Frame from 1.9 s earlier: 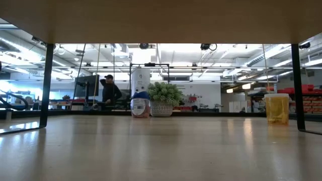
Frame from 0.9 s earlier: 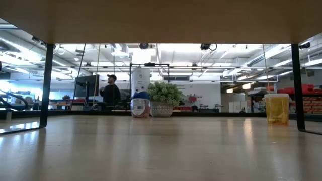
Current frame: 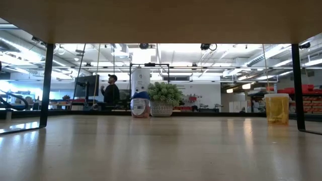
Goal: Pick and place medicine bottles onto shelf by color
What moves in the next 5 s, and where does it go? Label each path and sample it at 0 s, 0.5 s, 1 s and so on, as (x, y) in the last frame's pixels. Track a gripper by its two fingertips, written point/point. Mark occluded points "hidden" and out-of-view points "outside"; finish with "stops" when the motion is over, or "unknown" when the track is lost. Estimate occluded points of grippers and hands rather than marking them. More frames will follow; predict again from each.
orange pill bottle with white cap: (277, 109) (277, 109) (277, 109) (277, 109) (277, 109) (277, 109) (278, 109) (278, 109) (279, 106) (265, 65) hidden
black robot gripper: outside outside outside (269, 88)/(282, 91) (270, 93)/(283, 95) (269, 96)/(283, 97) (268, 97)/(284, 99) (270, 97)/(283, 98) (272, 94)/(283, 95) outside outside

